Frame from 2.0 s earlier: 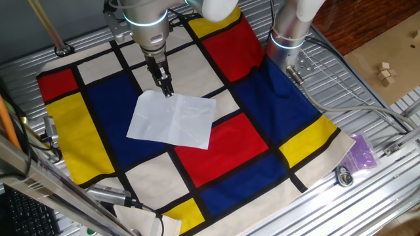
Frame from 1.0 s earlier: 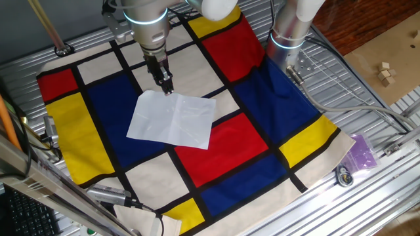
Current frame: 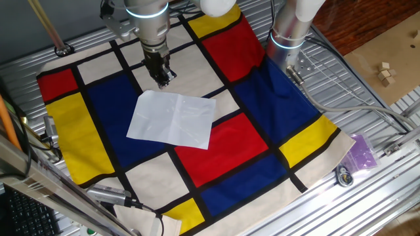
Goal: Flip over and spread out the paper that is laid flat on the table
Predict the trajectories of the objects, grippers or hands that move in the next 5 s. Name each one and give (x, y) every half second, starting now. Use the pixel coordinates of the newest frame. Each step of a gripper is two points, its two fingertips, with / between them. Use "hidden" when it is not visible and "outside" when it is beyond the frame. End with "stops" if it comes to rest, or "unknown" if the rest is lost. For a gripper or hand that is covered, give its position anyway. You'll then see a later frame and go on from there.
gripper: (162, 87)/(162, 87) (162, 87)/(162, 87) (163, 87)/(163, 87) (163, 87)/(163, 87) (163, 87)/(163, 87) (163, 87)/(163, 87) (162, 87)/(162, 87) (163, 87)/(163, 87) (162, 87)/(162, 87) (152, 88)/(150, 86) (150, 91)/(143, 86)

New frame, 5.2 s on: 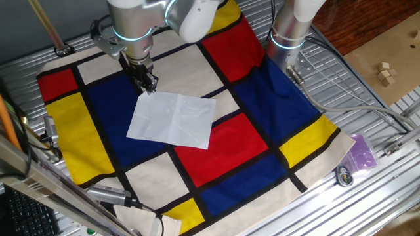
white paper sheet: (173, 119) (173, 119) (173, 119) (173, 119) (173, 119) (173, 119) (173, 119) (173, 119) (173, 117) (172, 110) (171, 100)
gripper: (149, 93)/(142, 87) (150, 93)/(144, 89) (149, 93)/(145, 90) (149, 93)/(145, 90) (150, 94)/(143, 89) (151, 94)/(143, 88) (151, 95)/(143, 90) (149, 94)/(145, 91) (146, 90)/(146, 90) (144, 81)/(144, 81) (142, 70)/(142, 70)

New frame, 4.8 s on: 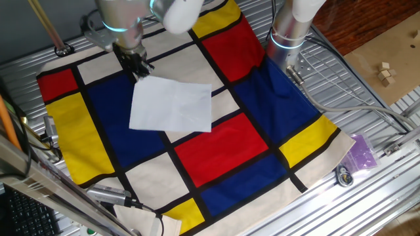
white paper sheet: (171, 105) (171, 94) (172, 83) (172, 73) (171, 64) (168, 62) (168, 64) stops
gripper: (142, 76)/(142, 76) (141, 65)/(141, 65) (140, 56)/(140, 56) (139, 49)/(139, 49) (137, 47)/(137, 47) (139, 49)/(139, 49) (140, 54)/(140, 54) stops

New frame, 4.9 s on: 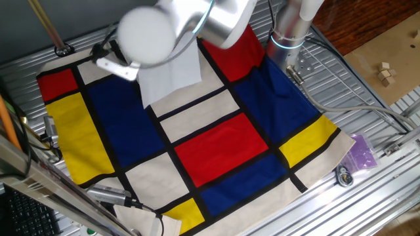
white paper sheet: (168, 66) (166, 65) (159, 56) (150, 46) (150, 58) (154, 71) (153, 78) (149, 85) (157, 89) (168, 92) (171, 94)
gripper: (143, 52)/(143, 52) (142, 53)/(142, 53) (137, 32)/(137, 32) (131, 30)/(131, 30) (136, 44)/(136, 44) (143, 60)/(143, 60) (145, 68)/(145, 68) (149, 78)/(149, 78) (155, 86)/(155, 86) (161, 95)/(161, 95) (164, 101)/(164, 101)

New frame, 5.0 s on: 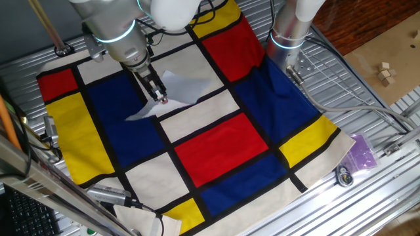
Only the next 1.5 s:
white paper sheet: (171, 94) (173, 108) stops

